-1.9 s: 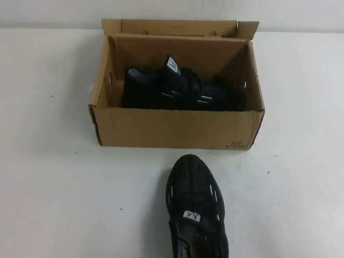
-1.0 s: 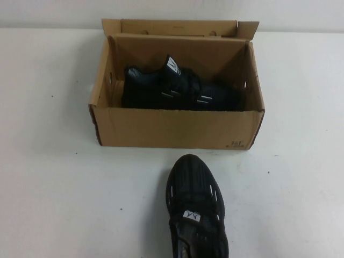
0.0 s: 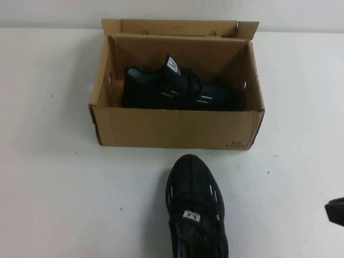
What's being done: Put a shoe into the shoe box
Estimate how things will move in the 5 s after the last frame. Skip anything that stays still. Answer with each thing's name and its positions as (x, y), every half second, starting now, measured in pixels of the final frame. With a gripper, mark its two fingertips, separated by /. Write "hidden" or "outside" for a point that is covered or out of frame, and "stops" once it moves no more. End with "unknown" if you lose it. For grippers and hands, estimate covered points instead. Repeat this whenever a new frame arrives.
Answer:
black shoe: (197, 211) (197, 211) (197, 211) (195, 211) (193, 211) (207, 211) (210, 215) (203, 216) (188, 210) stops
robot's right gripper: (338, 207)/(338, 207) (243, 246)/(247, 231) (189, 247)/(201, 207) (189, 228)/(201, 197) (197, 196)/(198, 195) (204, 205)/(204, 203) (208, 209)/(208, 208) (206, 210)/(206, 209) (186, 194)/(185, 193) (178, 186)/(178, 185) (182, 189)/(182, 188)

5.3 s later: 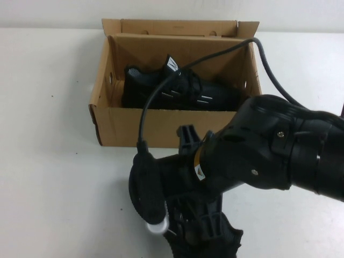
black shoe: (184, 212) (196, 201) (207, 191) (197, 216) (183, 220) (170, 218) (167, 220) (166, 220) (166, 220) (166, 220) (169, 216)
robot's right gripper: (178, 195)/(178, 194) (188, 192)/(188, 191) (199, 166)/(198, 165) (183, 207)/(182, 206) (162, 204)/(161, 203) (162, 207)/(155, 201) (162, 181)/(146, 152) (200, 223)/(206, 190) outside/(188, 234) (154, 251)/(165, 232) (162, 233)/(163, 231)

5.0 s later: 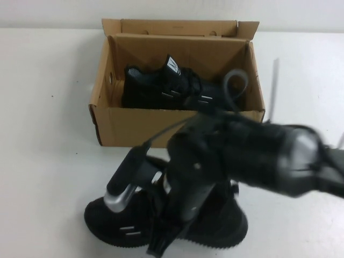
black shoe: (169, 216) (183, 124) (188, 72) (182, 82) (177, 90) (176, 93) (175, 97) (176, 101) (177, 105) stops
robot's right gripper: (162, 233)/(163, 231) (191, 116)/(193, 114) (170, 79)/(171, 78) (177, 89)/(178, 87) (177, 105)/(178, 103) (179, 104)/(180, 102) (176, 113)/(176, 112) (173, 126)/(178, 113) (181, 91)/(186, 75) (180, 82)/(180, 82) (217, 51)/(217, 51)

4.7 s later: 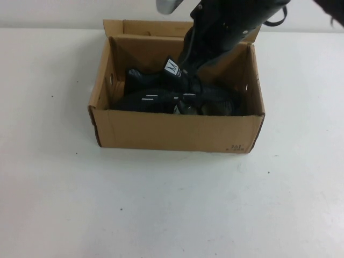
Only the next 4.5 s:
robot's right gripper: (183, 63)/(183, 63) (263, 58)/(263, 58) (343, 129)/(343, 129) outside outside outside outside stops

